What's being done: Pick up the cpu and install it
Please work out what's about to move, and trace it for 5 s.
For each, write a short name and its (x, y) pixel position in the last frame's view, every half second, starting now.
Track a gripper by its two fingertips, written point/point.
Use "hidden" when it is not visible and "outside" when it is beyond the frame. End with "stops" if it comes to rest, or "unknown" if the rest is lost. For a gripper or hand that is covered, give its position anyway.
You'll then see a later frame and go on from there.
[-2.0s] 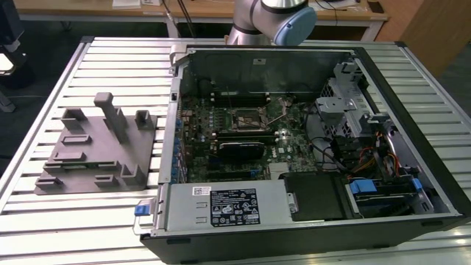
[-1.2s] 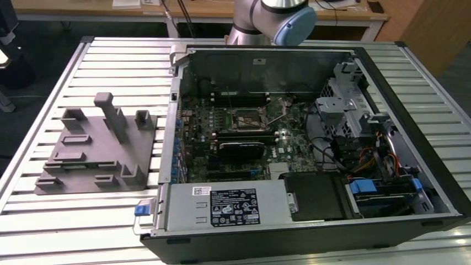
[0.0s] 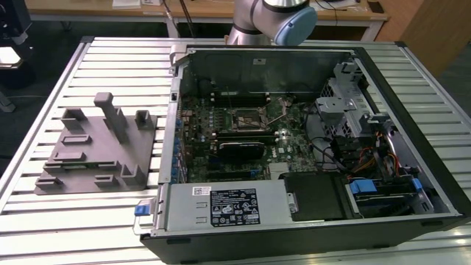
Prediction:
silver square CPU: (5, 57) (14, 57) (23, 57) (33, 57) (44, 57) (56, 57) (67, 57) (79, 57) (90, 57) (102, 57) (114, 57)
gripper: (40, 78)/(11, 79) (48, 78)/(19, 79) (57, 77)/(28, 79) (66, 77)/(37, 78) (75, 77)/(47, 78) (85, 77)/(57, 78) (95, 76)/(67, 78) (105, 76)/(77, 77) (116, 76)/(88, 77) (126, 75)/(99, 77) (137, 75)/(110, 76)

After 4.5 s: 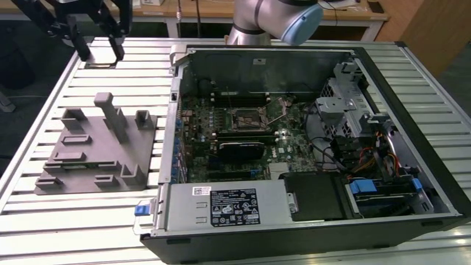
silver square CPU: (102, 57) (114, 57) (126, 57) (138, 57) (151, 57) (164, 57) (177, 56) (189, 56) (202, 56) (215, 56) (227, 56)
gripper: (126, 75)/(99, 77) (137, 75)/(110, 76) (149, 75)/(121, 76) (160, 74)/(133, 76) (171, 74)/(144, 75) (183, 74)/(156, 75) (194, 73)/(168, 75) (206, 73)/(180, 74) (218, 73)/(192, 74) (229, 72)/(203, 74) (240, 72)/(215, 73)

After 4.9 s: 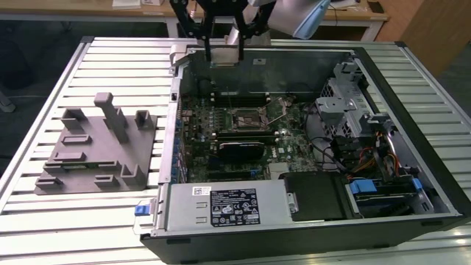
silver square CPU: (224, 56) (237, 56) (250, 56) (262, 56) (266, 59) (267, 63) (267, 68) (267, 73) (267, 77) (267, 80) (266, 84)
gripper: (238, 72)/(212, 73) (249, 72)/(224, 73) (261, 71)/(236, 73) (272, 71)/(247, 72) (276, 73)/(252, 75) (277, 77)/(252, 79) (277, 81)/(253, 82) (277, 85)/(253, 86) (276, 88)/(253, 90) (276, 92)/(253, 93) (275, 95)/(253, 96)

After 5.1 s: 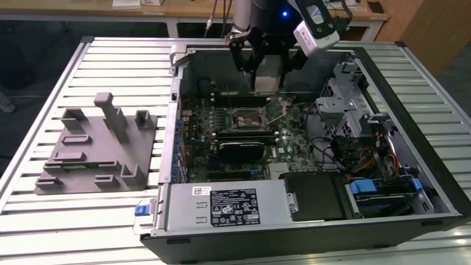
silver square CPU: (266, 85) (266, 89) (265, 92) (264, 94) (263, 95) (262, 96) (261, 96) (260, 97) (259, 98) stops
gripper: (275, 96)/(253, 97) (275, 99)/(252, 100) (274, 102)/(252, 103) (273, 104)/(251, 105) (272, 104)/(251, 106) (270, 105)/(250, 106) (269, 104)/(249, 106) (268, 104)/(248, 105) stops

